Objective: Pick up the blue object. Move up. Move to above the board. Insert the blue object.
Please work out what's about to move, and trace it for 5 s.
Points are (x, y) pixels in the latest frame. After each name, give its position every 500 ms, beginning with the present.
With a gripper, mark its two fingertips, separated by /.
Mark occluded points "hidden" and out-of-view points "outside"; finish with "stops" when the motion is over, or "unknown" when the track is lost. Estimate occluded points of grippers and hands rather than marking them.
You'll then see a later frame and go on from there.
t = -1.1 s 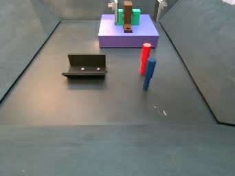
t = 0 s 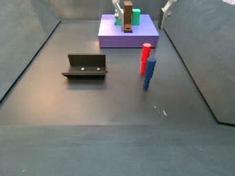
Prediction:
blue peg: (149, 73) (149, 73) (149, 73) (149, 73) (149, 73) (149, 73) (149, 72) (147, 71) (145, 68) (141, 67) hidden
gripper: (122, 29)/(157, 29) (124, 51)/(158, 51) (124, 51)/(158, 51) (125, 53)/(158, 52) (130, 63)/(163, 63) (131, 68)/(163, 68) (140, 69)/(154, 70) (139, 68)/(153, 68) (137, 65)/(151, 65) (133, 60)/(147, 61) (139, 22)/(157, 22)

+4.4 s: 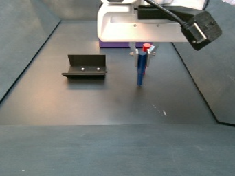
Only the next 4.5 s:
blue peg: (141, 67) hidden hidden hidden hidden hidden hidden (126, 0) stops
gripper: (133, 63)/(147, 64) (136, 36)/(153, 36) outside outside outside outside outside outside outside (121, 1)/(130, 0)

